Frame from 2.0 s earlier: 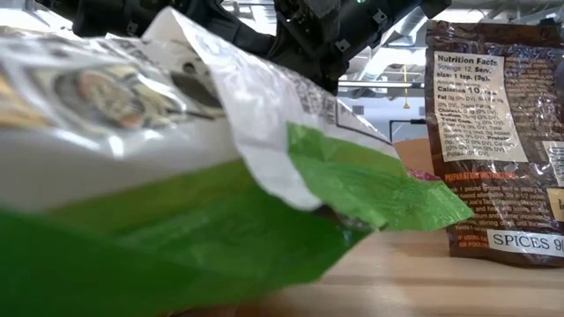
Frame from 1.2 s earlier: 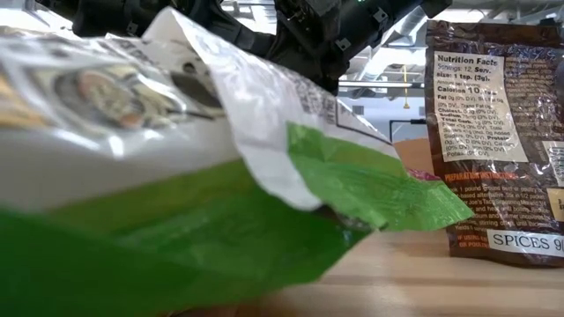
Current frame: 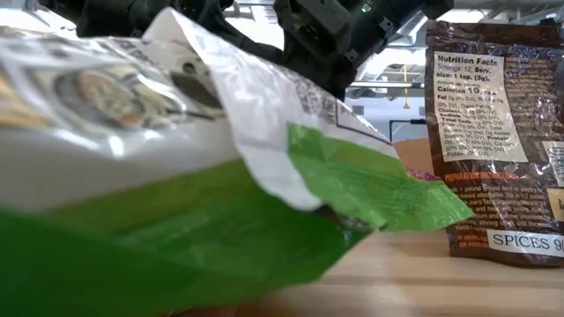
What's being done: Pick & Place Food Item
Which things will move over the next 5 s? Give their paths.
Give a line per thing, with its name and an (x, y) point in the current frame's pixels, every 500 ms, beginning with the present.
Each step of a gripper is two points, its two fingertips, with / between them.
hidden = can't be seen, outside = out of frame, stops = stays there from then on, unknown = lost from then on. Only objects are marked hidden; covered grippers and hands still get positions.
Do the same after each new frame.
olive-green food can: hidden hidden hidden (194, 19) (121, 15) (58, 16) hidden hidden hidden hidden hidden
robot's left gripper: (274, 79)/(272, 64) (272, 75)/(270, 59) (258, 56)/(254, 38) (217, 7)/outside outside (104, 14)/outside (96, 50)/(67, 25) (79, 60)/(44, 35) (84, 67)/(50, 44) (82, 85)/(48, 65) (81, 96)/(49, 77)
robot's right gripper: (258, 111)/(271, 123) (276, 125)/(285, 134) (298, 88)/(308, 95) (303, 79)/(315, 84) (303, 78)/(315, 84) (302, 79)/(315, 85) (301, 81)/(314, 86) (300, 82)/(314, 87) (294, 82)/(309, 89) stops

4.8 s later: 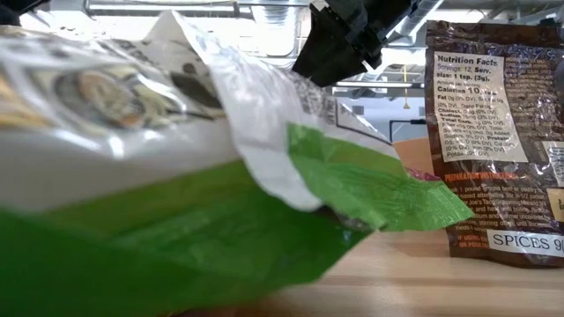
robot's left gripper: (81, 93)/(49, 76) (82, 103)/(50, 87) (77, 108)/(39, 92) (72, 112)/(26, 92) (74, 104)/(25, 82) (78, 61)/(36, 23) (117, 47)/(104, 19) (154, 45)/(158, 33) (181, 17)/outside outside outside
robot's right gripper: (293, 81)/(308, 88) (293, 81)/(308, 88) (292, 80)/(308, 88) (291, 79)/(307, 87) (291, 79)/(307, 87) (291, 79)/(307, 87) (286, 81)/(301, 86) (275, 86)/(290, 86) (281, 103)/(295, 103) (279, 101)/(294, 102) (273, 93)/(289, 97)

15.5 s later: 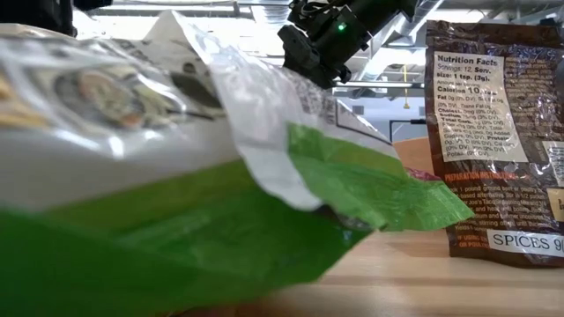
robot's left gripper: outside outside outside outside outside outside outside outside outside outside (42, 39)/(69, 8)

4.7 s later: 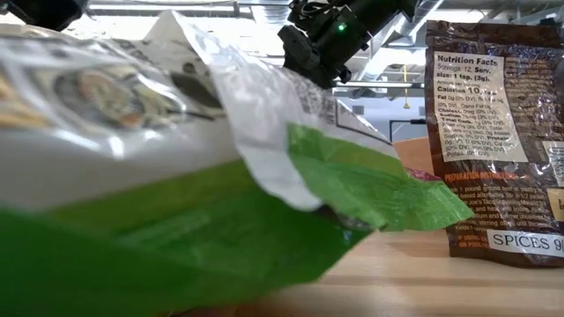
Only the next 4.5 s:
robot's left gripper: outside (100, 38)/(114, 9) (172, 48)/(182, 36) (167, 94)/(176, 92) (169, 103)/(177, 101) (170, 101)/(178, 99) (181, 90)/(189, 89) (179, 92)/(186, 89) (174, 89)/(180, 86) (164, 95)/(171, 93)
robot's right gripper: (274, 95)/(290, 98) (276, 97)/(291, 100) (278, 101)/(293, 101) (300, 92)/(312, 93) (310, 76)/(321, 84) (294, 97)/(302, 109) (296, 102)/(303, 110) (291, 105)/(299, 111) (277, 149)/(286, 151) (274, 155)/(284, 157)

